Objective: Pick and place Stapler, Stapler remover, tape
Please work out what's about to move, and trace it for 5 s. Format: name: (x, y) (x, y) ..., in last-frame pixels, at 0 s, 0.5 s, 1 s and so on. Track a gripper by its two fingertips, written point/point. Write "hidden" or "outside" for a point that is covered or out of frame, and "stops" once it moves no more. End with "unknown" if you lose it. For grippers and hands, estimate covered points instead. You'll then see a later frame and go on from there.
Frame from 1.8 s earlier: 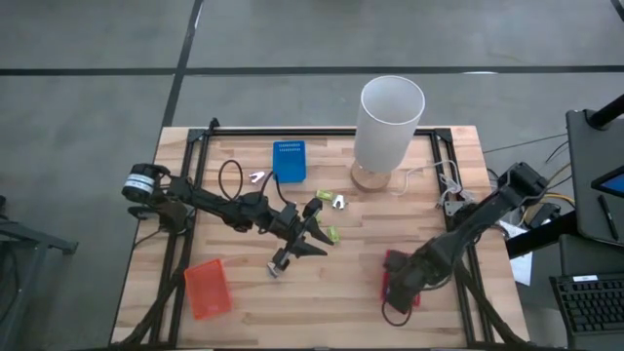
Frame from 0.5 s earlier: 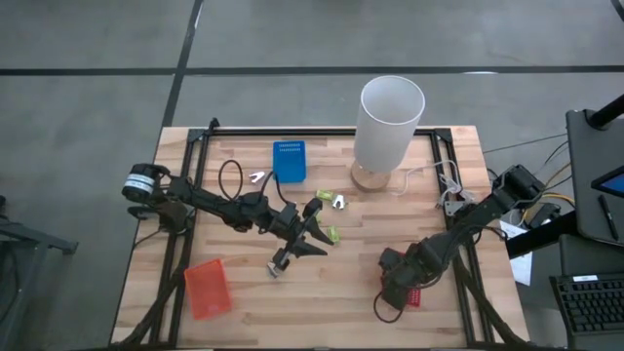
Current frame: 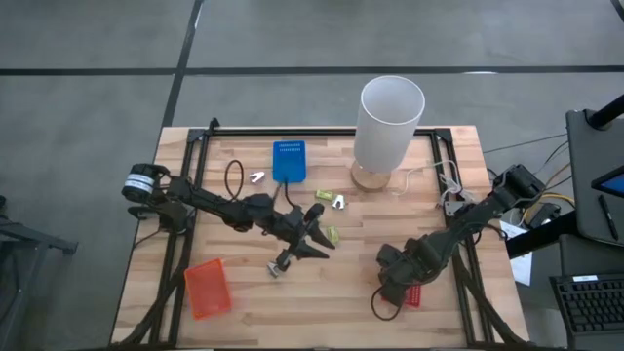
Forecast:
black and silver staple remover: (275, 269) (275, 269) (275, 269) (275, 269) (275, 269) (275, 269) hidden hidden (275, 270) (277, 267) (284, 242)
robot's left gripper: (335, 248)/(330, 256) (331, 259)/(327, 266) (331, 258)/(328, 266) (331, 258)/(328, 266) (327, 251)/(326, 258) (297, 258)/(297, 266) (282, 261)/(281, 269) (283, 256)/(282, 263) (281, 258)/(281, 263) (282, 261)/(282, 262) (289, 253)/(289, 253)
robot's right gripper: (394, 280)/(396, 276) (383, 280)/(383, 278) (396, 299)/(396, 299) (399, 296)/(399, 296) (372, 278)/(372, 278) (363, 257)/(363, 257) (359, 246)/(359, 245) stops

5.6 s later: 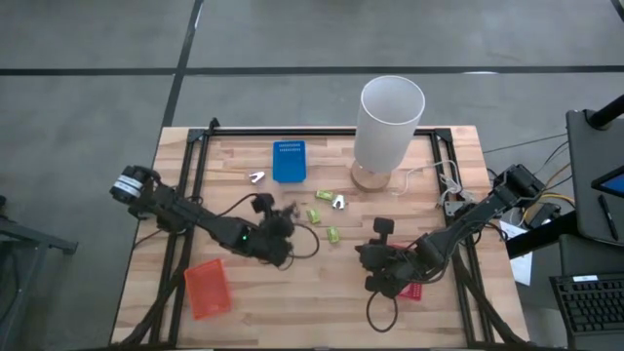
black and silver staple remover: (293, 212) hidden hidden hidden (286, 157) stops
robot's left gripper: (292, 206)/(292, 206) (287, 164)/(287, 165) (285, 155)/(287, 156) (269, 164)/(273, 168) (257, 175)/(261, 179) (258, 179)/(262, 183) (257, 176)/(261, 180) (256, 180)/(259, 182) (257, 181)/(259, 183) (256, 177)/(257, 177) (245, 173)/(252, 176)

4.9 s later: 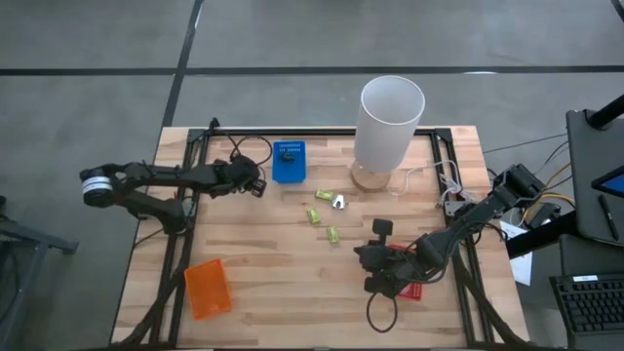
robot's left gripper: (246, 172)/(252, 175) (246, 169)/(255, 172) (248, 171)/(254, 173) (252, 172)/(252, 172) (254, 160)/(254, 160) (277, 162)/(277, 162) (286, 164)/(286, 165) (305, 168)/(306, 170) (322, 181)/(328, 188) (332, 193)/(339, 200) (331, 197)/(338, 203)

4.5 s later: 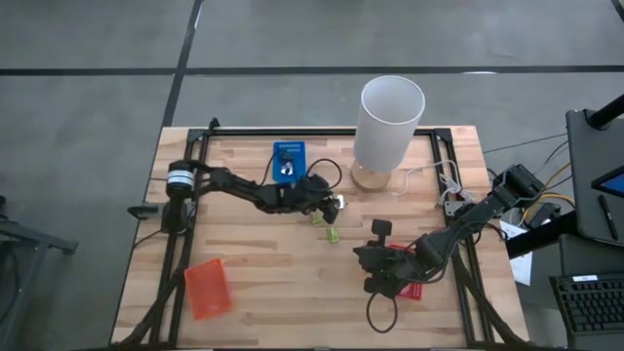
robot's left gripper: (332, 193)/(339, 200) (331, 197)/(338, 203) (331, 196)/(337, 202) (330, 196)/(336, 202) (333, 197)/(336, 201) (336, 201)/(336, 202) (332, 196)/(332, 196) (297, 168)/(297, 168) (284, 162)/(284, 162) (281, 162)/(284, 165) (304, 171)/(312, 180)
robot's right gripper: (354, 249)/(354, 249) (354, 250)/(354, 249) (354, 250)/(354, 250) (353, 250)/(353, 250) (353, 250)/(353, 250) (353, 250)/(353, 250) (353, 250)/(353, 250) (353, 250)/(353, 250) (353, 250)/(353, 250) (351, 251)/(351, 251) (340, 251)/(341, 246)

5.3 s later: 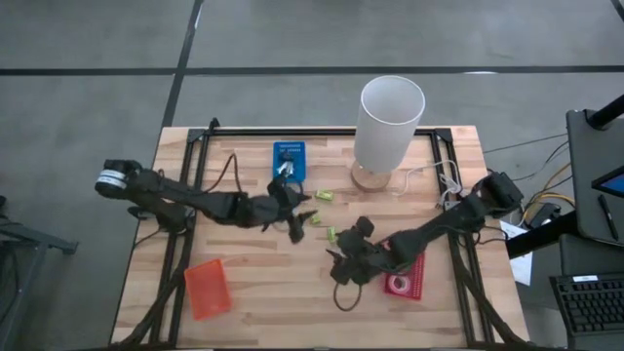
small green stapler: (332, 234) (332, 234) (332, 234) hidden hidden (326, 249) (324, 247) (323, 246) (323, 246) (318, 248) (312, 251)
robot's left gripper: (311, 196)/(316, 208) (311, 221)/(314, 235) (311, 221)/(314, 236) (308, 223)/(312, 237) (310, 229)/(315, 242) (318, 239)/(320, 251) (319, 240)/(322, 251) (326, 241)/(327, 252) (326, 243)/(328, 250) (326, 246)/(326, 248) (295, 264)/(295, 266)

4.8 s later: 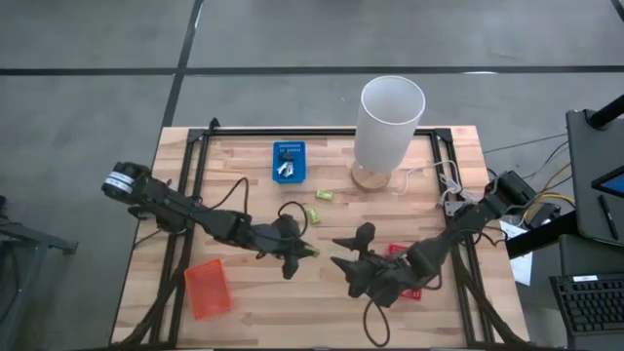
small green stapler: (312, 251) hidden hidden hidden hidden (209, 289) stops
robot's left gripper: (312, 249)/(313, 253) (263, 283)/(263, 287) (213, 282)/(215, 285) (214, 291)/(216, 294) (212, 283)/(219, 290) (205, 276)/(212, 286) (231, 260)/(236, 269) (262, 211)/(267, 224) (284, 228)/(285, 248) stops
robot's right gripper: (331, 255)/(333, 240) (338, 252)/(340, 237) (338, 251)/(340, 237) (338, 251)/(340, 237) (338, 251)/(340, 237) (338, 250)/(340, 236) (330, 245)/(334, 231) (317, 235)/(322, 223) (309, 225)/(317, 214) (310, 218)/(317, 208) (311, 221)/(313, 216)

